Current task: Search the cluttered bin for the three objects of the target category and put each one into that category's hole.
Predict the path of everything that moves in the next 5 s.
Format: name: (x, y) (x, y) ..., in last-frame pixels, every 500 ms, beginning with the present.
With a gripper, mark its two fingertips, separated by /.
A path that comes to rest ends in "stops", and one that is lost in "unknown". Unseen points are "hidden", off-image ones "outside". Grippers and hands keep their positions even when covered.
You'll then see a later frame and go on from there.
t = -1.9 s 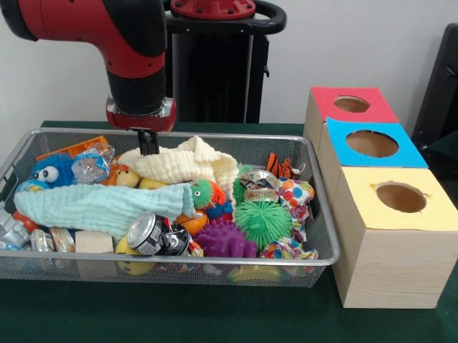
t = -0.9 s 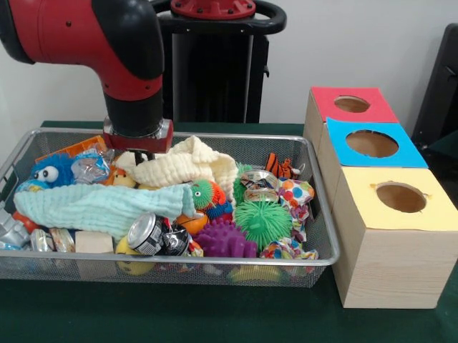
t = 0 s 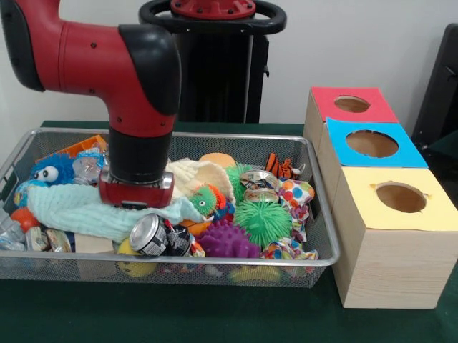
cream cloth: (179, 183) (176, 184) (173, 181) (163, 177) (165, 172) stops
gripper: (135, 238)/(135, 238) (127, 242)/(127, 242) (120, 228)/(120, 228) (103, 193)/(103, 193) (90, 165)/(90, 165) (94, 155)/(94, 155) (106, 150)/(106, 150) (103, 151)/(103, 151) (80, 147)/(80, 147) (87, 144)/(69, 141) (93, 143)/(68, 138)

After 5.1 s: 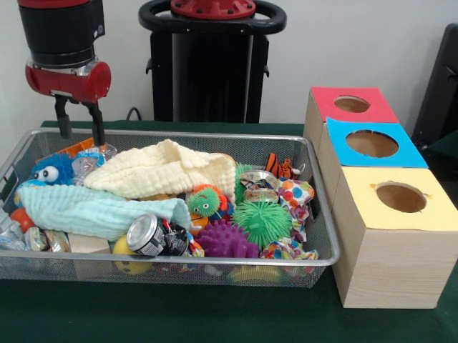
gripper: (93, 143)/(68, 139) (98, 147)/(73, 143) (108, 155)/(83, 151) (116, 162)/(91, 159) (110, 162)/(86, 159) (103, 161)/(79, 157) (105, 163)/(82, 160) (110, 173)/(87, 170) (106, 174)/(83, 172) (100, 174)/(77, 171) (96, 173)/(73, 171)

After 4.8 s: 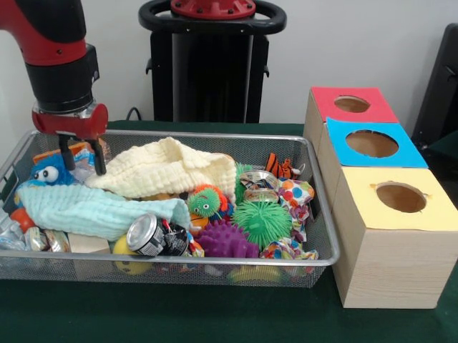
crushed clear plastic bottle: (88, 164) (91, 165) (96, 167) (100, 165) (103, 164) (103, 164) (102, 163) stops
gripper: (97, 173)/(74, 171) (101, 176)/(78, 173) (104, 185)/(80, 183) (104, 188)/(80, 186) (93, 188)/(93, 188) (93, 188)/(93, 188) (94, 185)/(94, 185) (108, 173)/(108, 173) (117, 166)/(117, 166) (118, 161)/(118, 161) (117, 153)/(117, 153)

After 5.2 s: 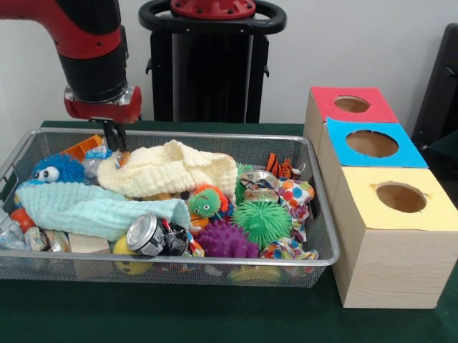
crushed clear plastic bottle: (101, 159) (102, 157) (102, 157) (102, 157) (103, 160) (104, 160) (104, 160) (105, 160) (116, 156) (122, 143) (125, 134)
gripper: (118, 150)/(118, 150) (129, 146)/(104, 144) (121, 145)/(96, 143) (105, 153)/(82, 151) (118, 162)/(95, 160) (122, 163)/(102, 162) (121, 164)/(102, 162) (123, 164)/(104, 163) (130, 162)/(110, 161) (135, 148)/(112, 147) (136, 140)/(116, 138)

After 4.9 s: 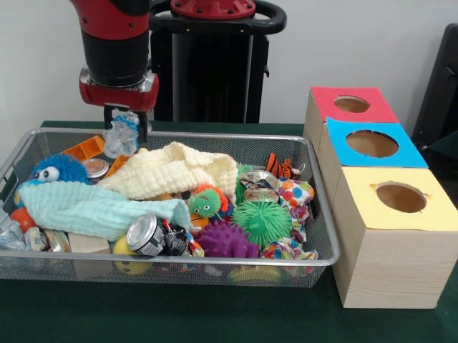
crushed clear plastic bottle: (124, 134) (132, 132) (159, 137) (200, 144) (249, 145) (290, 145) (315, 147) (322, 147) (323, 146) (325, 144) (334, 139)
gripper: (135, 141)/(115, 139) (145, 139)/(125, 137) (171, 143)/(151, 142) (212, 149)/(193, 148) (256, 147)/(236, 147) (299, 144)/(279, 144) (323, 148)/(303, 148) (326, 149)/(306, 148) (326, 148)/(306, 145) (331, 148)/(310, 145) (338, 142)/(316, 139)

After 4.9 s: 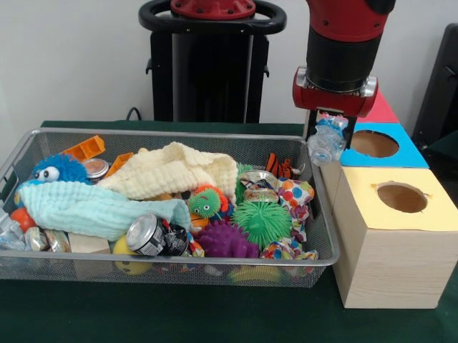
crushed clear plastic bottle: (328, 140) (357, 135) (375, 132) (359, 133) (335, 139) (337, 139) (357, 137) (372, 137) (377, 137) (383, 125) (374, 110)
gripper: (334, 144)/(313, 141) (361, 139)/(339, 135) (385, 135)/(364, 131) (370, 138)/(348, 134) (338, 144)/(317, 139) (341, 145)/(320, 141) (365, 142)/(344, 138) (379, 141)/(358, 138) (381, 144)/(361, 140) (383, 132)/(364, 126) (380, 116)/(361, 108)

